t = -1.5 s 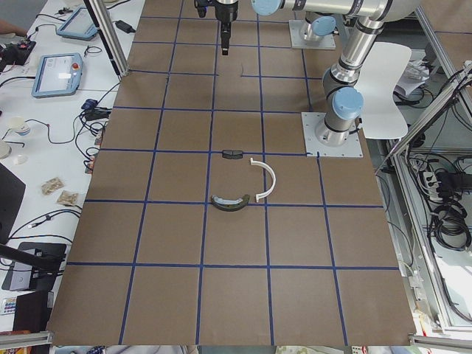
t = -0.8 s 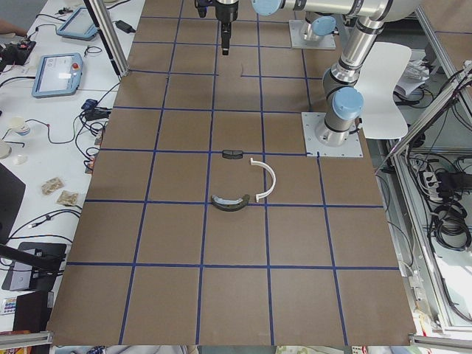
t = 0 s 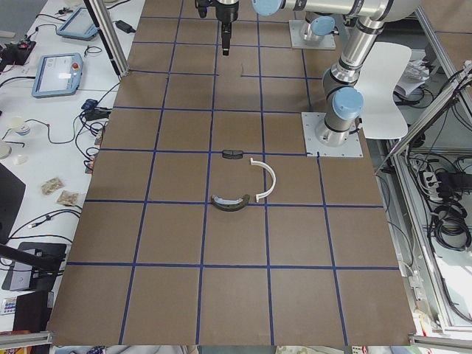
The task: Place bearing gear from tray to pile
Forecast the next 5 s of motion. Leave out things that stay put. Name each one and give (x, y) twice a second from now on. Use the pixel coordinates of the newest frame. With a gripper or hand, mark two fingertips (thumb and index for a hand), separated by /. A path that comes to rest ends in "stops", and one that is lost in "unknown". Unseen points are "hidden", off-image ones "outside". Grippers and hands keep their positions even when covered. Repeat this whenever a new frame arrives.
human hand: outside outside (32, 22)/(36, 16) (30, 24)/(34, 20) (26, 28)/(30, 28) (23, 32)/(27, 35) stops

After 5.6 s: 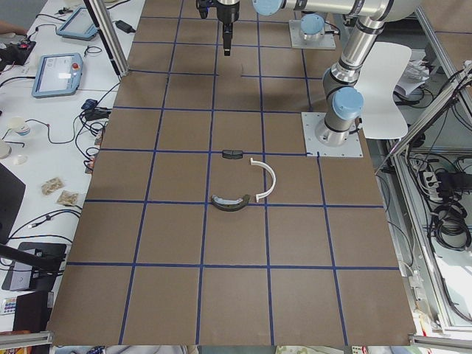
small black bearing gear: hidden hidden hidden (216, 73) (216, 73) (216, 73) (216, 73) (216, 73) (216, 73) (215, 76) (209, 89)
robot's left gripper: (227, 56)/(228, 41) (228, 57)/(228, 42) (227, 56)/(228, 41) (228, 57)/(229, 42) (224, 57)/(225, 42) (211, 56)/(211, 42) (213, 65)/(213, 53) (215, 76)/(214, 65) (216, 78)/(215, 70) (214, 74)/(214, 72) (207, 84)/(208, 81)
robot's right gripper: outside (204, 42)/(202, 40) (215, 69)/(214, 66) (212, 66)/(209, 59) (201, 24)/(196, 15) outside outside outside outside outside outside

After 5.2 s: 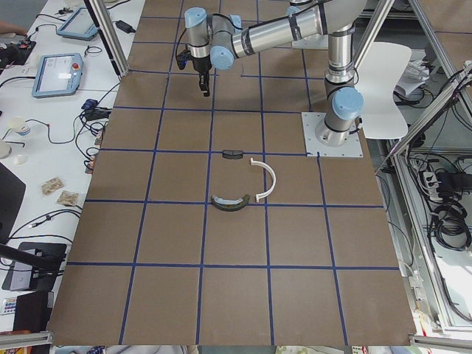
small black bearing gear: (206, 94) (219, 129) (231, 163) (235, 171) (238, 173) stops
small black bearing gear: hidden hidden (220, 44) (220, 53) (219, 65) (219, 76) stops
human hand: (23, 32)/(27, 35) (23, 32)/(27, 35) (23, 32)/(27, 35) (23, 32)/(27, 35) (23, 32)/(27, 35) (23, 33)/(26, 35) (19, 37)/(21, 40) (16, 42)/(15, 46) stops
robot's left gripper: (207, 97)/(208, 94) (218, 137)/(219, 133) (236, 168)/(236, 163) (237, 174)/(238, 169) (216, 153)/(220, 139) (205, 113)/(208, 100) (212, 85)/(212, 74) (217, 77)/(216, 67) (218, 78)/(216, 68) (219, 80)/(218, 72) (220, 79)/(220, 76)
robot's right gripper: outside outside (219, 40)/(219, 38) (221, 69)/(221, 66) (219, 75)/(219, 70) (210, 56)/(208, 44) (212, 15)/(211, 3) outside outside stops

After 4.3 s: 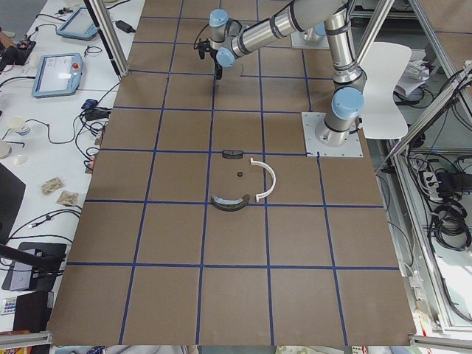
small black bearing gear: (219, 76) (217, 77) (215, 78) (215, 87) (220, 122) (226, 144) (233, 158) (240, 170) stops
robot's left gripper: (219, 79)/(217, 70) (220, 81)/(219, 75) (219, 77)/(218, 74) (213, 85)/(214, 82) (217, 119)/(218, 115) (235, 164)/(236, 159) (240, 171)/(241, 166) (239, 170)/(240, 165) (236, 170)/(238, 160) (225, 146)/(227, 131) (217, 78)/(218, 65)

